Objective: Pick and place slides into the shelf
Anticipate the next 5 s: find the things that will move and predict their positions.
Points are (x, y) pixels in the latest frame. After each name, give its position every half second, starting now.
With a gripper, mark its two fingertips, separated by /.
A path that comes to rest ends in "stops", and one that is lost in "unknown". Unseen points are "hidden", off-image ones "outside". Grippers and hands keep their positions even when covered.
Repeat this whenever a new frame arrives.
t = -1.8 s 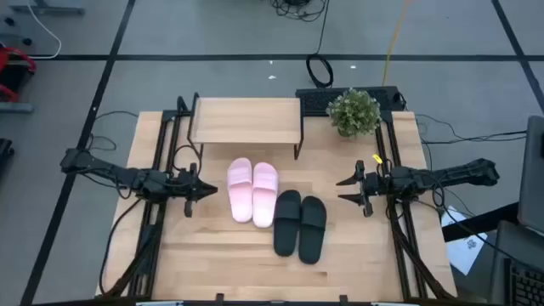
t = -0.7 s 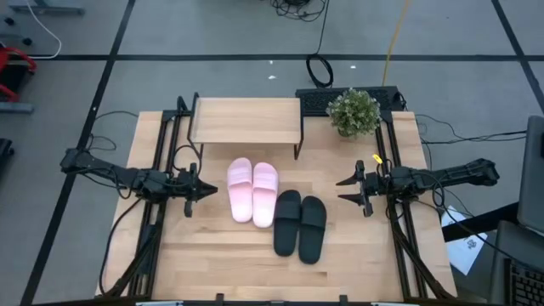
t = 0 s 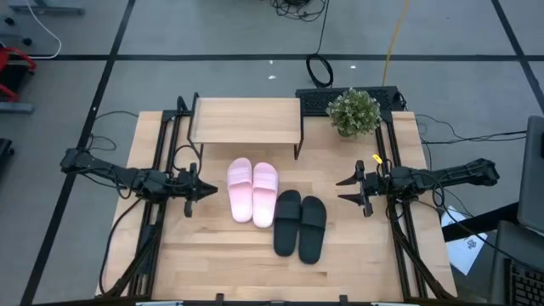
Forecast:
robot's left gripper: (218, 190)/(217, 192) (218, 190)/(217, 192) (217, 186)/(216, 187) (216, 184)/(215, 186) (212, 194)/(211, 196) (227, 203)/(227, 205) (239, 204)/(240, 206) (242, 193)/(242, 195) (240, 187)/(240, 188) (239, 182)/(240, 188) (237, 180)/(239, 187)
robot's right gripper: (338, 196)/(336, 186) (339, 193)/(337, 184) (346, 187)/(343, 177) (347, 186)/(345, 175) (347, 197)/(343, 185) (337, 202)/(335, 189) (328, 196)/(327, 183) (325, 191)/(326, 179) (324, 187)/(325, 176) stops

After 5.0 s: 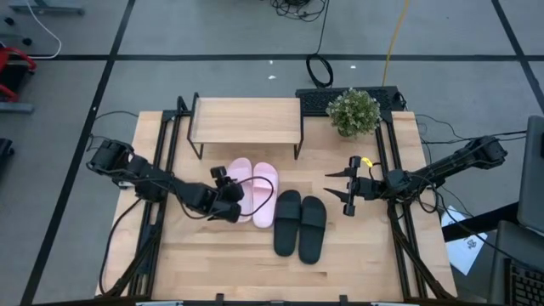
pink slide sandal: (241, 190) (241, 189) (240, 188) (237, 194) (232, 175) (217, 136) (209, 119) (211, 115) (212, 111) (211, 114) (208, 115)
robot's left gripper: (237, 180)/(239, 187) (235, 175)/(237, 182) (235, 178)/(236, 179) (235, 184)/(235, 184) (223, 165)/(223, 165) (202, 107)/(202, 107) (201, 110)/(201, 110) (207, 96)/(207, 96) (207, 97)/(207, 97) (206, 101)/(206, 101) (203, 101)/(203, 101)

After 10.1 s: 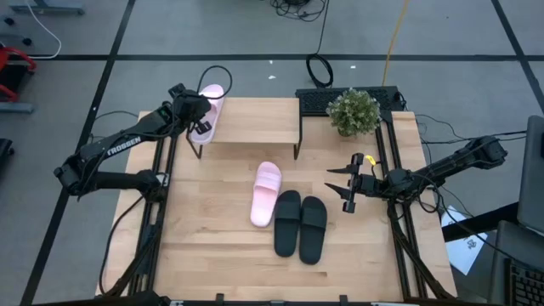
robot's left gripper: (198, 99)/(201, 104) (202, 98)/(205, 103) (205, 100)/(208, 104) (205, 100)/(208, 104) (197, 94)/(207, 105) (196, 106)/(207, 122) (195, 113)/(205, 129) stops
robot's right gripper: (325, 182)/(327, 171) (325, 182)/(327, 171) (325, 182)/(327, 171) (325, 182)/(327, 171) (325, 182)/(327, 171) (317, 194)/(317, 182) (269, 209)/(270, 198) (261, 196)/(263, 186) (262, 196)/(265, 186) (264, 190)/(266, 181) (269, 186)/(271, 178)

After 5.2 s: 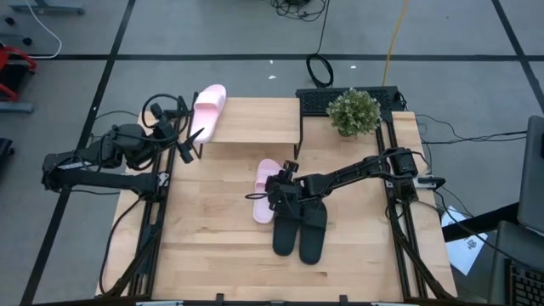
pink slide sandal: (268, 191) (269, 187) (269, 184) (269, 184) (269, 183) (272, 178) (262, 182) (246, 167) (243, 128) (242, 118) (237, 115)
robot's left gripper: (194, 112)/(205, 128) (194, 112)/(205, 128) (195, 115)/(205, 131) (195, 115)/(205, 131) (195, 115)/(205, 131) (195, 115)/(205, 131) (195, 115)/(205, 131) (193, 113)/(203, 129) (173, 100)/(188, 113) stops
robot's right gripper: (271, 182)/(274, 175) (262, 177)/(262, 177) (260, 187)/(261, 185) (265, 182)/(267, 172) (272, 175)/(274, 166) (276, 171)/(278, 165) (264, 175)/(264, 174) (246, 159)/(246, 159) (251, 110)/(251, 110) (245, 103)/(246, 103) (237, 100)/(237, 99)

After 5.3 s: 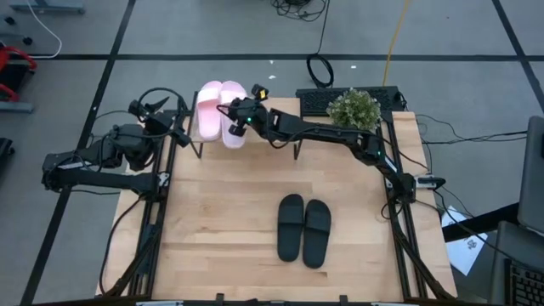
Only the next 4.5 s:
robot's right gripper: (238, 99)/(238, 98) (242, 94)/(242, 94) (242, 95)/(242, 95) (239, 98)/(239, 98) (238, 97)/(239, 97) (235, 99)/(236, 98) (233, 102)/(234, 100) (228, 103)/(233, 96) stops

